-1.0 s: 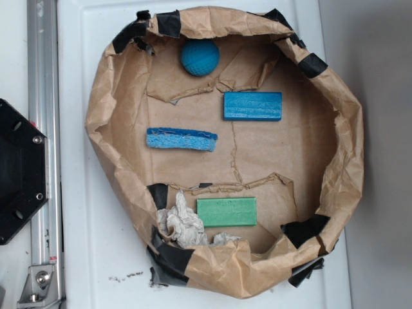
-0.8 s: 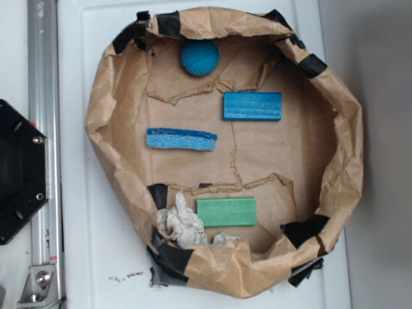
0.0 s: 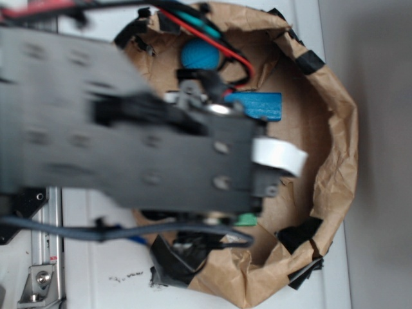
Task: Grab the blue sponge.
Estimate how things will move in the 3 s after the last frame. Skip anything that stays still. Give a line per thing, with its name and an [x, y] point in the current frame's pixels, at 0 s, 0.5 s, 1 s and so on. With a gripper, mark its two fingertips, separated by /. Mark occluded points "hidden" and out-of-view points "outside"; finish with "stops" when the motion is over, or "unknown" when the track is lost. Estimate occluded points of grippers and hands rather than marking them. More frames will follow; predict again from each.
blue sponge: hidden [182, 139] [182, 139] hidden hidden hidden [175, 133]
black robot gripper: [189, 98]/[189, 220] [188, 95]/[180, 179] [186, 118]/[180, 155] [186, 123]/[181, 154] [185, 128]/[181, 154] [184, 126]/[181, 150] [183, 121]/[180, 147]

